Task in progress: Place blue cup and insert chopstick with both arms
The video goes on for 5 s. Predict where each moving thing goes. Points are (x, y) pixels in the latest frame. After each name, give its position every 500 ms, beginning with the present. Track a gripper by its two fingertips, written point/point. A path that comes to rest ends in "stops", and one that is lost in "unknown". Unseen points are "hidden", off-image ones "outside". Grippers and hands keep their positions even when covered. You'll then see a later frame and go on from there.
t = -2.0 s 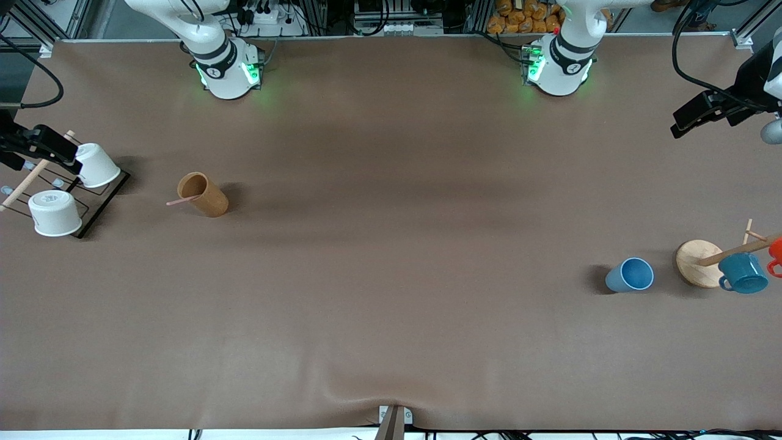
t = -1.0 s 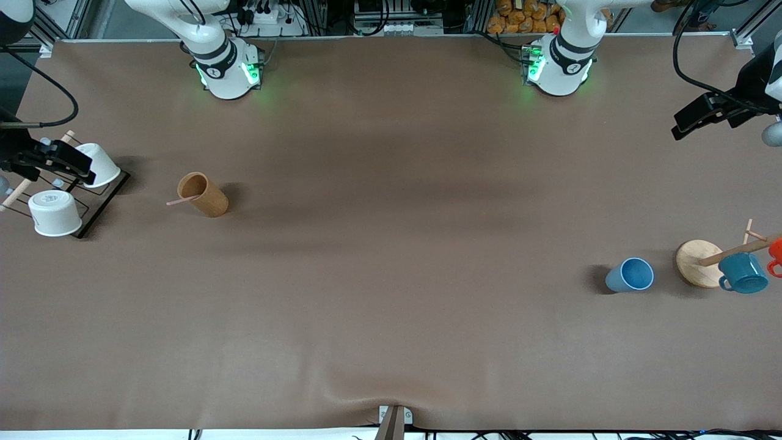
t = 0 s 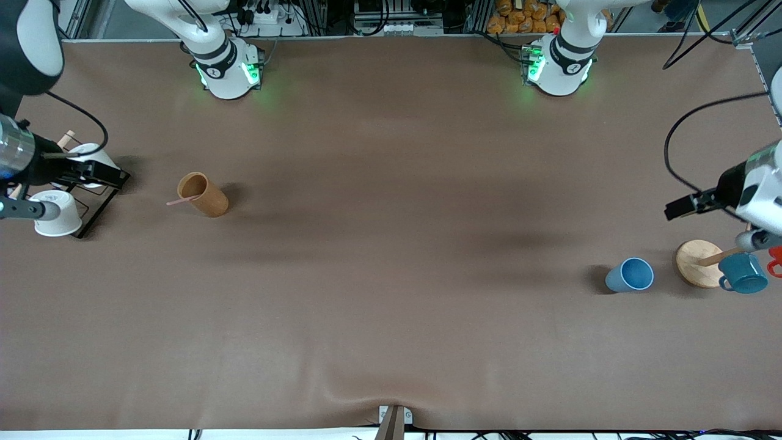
blue cup: (631, 275) (631, 275) (631, 275) (631, 275) (631, 275) (631, 275) (631, 275) (631, 275) (628, 275) (592, 270) (504, 237)
robot's left gripper: (669, 215)/(714, 204) (655, 257)/(696, 248) (657, 278)/(697, 274) (649, 288)/(688, 284) (644, 282)/(681, 277) (644, 279)/(679, 275) (633, 277)/(668, 274) (633, 277)/(665, 273) (633, 274)/(646, 272) (609, 275)/(611, 275) (511, 237)/(513, 237)
robot's right gripper: (71, 182)/(119, 184) (88, 192)/(130, 198) (127, 193)/(163, 203) (140, 196)/(171, 205) (147, 198)/(174, 206) (157, 200)/(178, 206) (162, 200)/(177, 205) (165, 200)/(176, 204) (167, 200)/(174, 202) (168, 198)/(171, 199) (167, 193)/(170, 194)

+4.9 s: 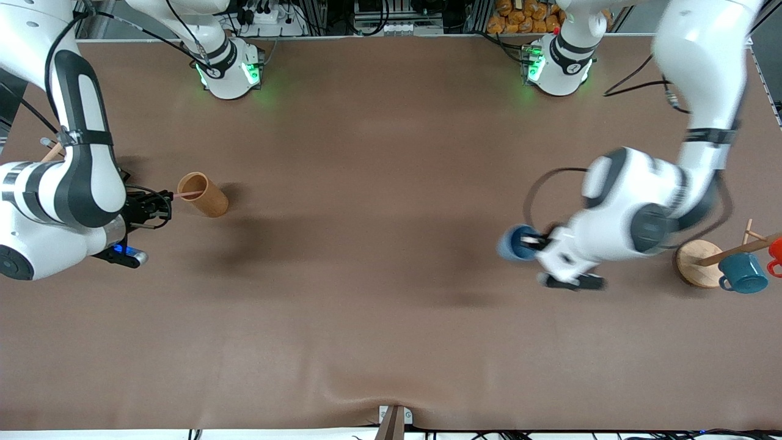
blue cup: (519, 243) (418, 203) (396, 205) stops
pink chopstick: (189, 193) (186, 190) (182, 188) (176, 187) (166, 185) (162, 181) (180, 176) (198, 171) (228, 169) (267, 170) (309, 172)
robot's left gripper: (530, 245)/(532, 245) (428, 200)/(430, 199) (405, 202)/(407, 201) (403, 213)/(425, 206) (456, 213)/(496, 201) (555, 219)/(601, 213) (595, 207)/(645, 204) (604, 201)/(655, 197) (652, 186)/(705, 183) (649, 169)/(704, 166) (642, 157)/(694, 155)
robot's right gripper: (167, 194)/(170, 195) (161, 189)/(164, 190) (157, 186)/(160, 187) (149, 182)/(152, 183) (136, 176)/(140, 177) (133, 167)/(137, 168) (135, 155)/(139, 156) (169, 152)/(172, 153) (198, 150)/(202, 152) (247, 150)/(250, 151) (295, 153)/(298, 156)

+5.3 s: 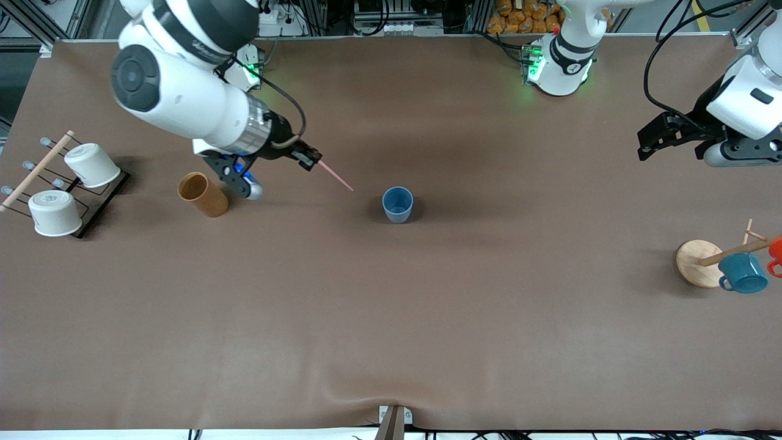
pink chopstick: (334, 174) (361, 183) (381, 192) (388, 196) (394, 201) (394, 204) (391, 206) stops
robot's right gripper: (317, 155)/(320, 158) (354, 166)/(357, 168) (367, 174)/(369, 176) (380, 181)/(382, 183) (391, 185)/(393, 187) (388, 185)/(394, 192) (376, 175)/(397, 202) (345, 167)/(368, 198) (316, 165)/(339, 198) (275, 165)/(301, 197) (220, 164)/(249, 192)

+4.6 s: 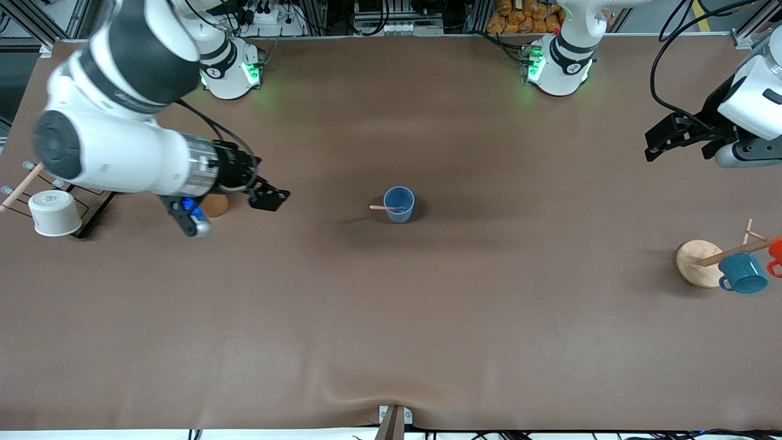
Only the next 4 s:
robot's left gripper: (649, 158)/(701, 155) (649, 157)/(701, 155) (649, 157)/(702, 154) (659, 158)/(711, 154) (666, 158)/(718, 154) (673, 157)/(726, 152) (679, 155)/(733, 150) stops
robot's right gripper: (261, 164)/(288, 195) (208, 166)/(238, 192) (157, 175)/(195, 191) (85, 179)/(128, 187) (66, 160)/(113, 164) (69, 152)/(116, 154) (68, 152)/(116, 153) (55, 155)/(106, 158) (52, 155)/(104, 158)

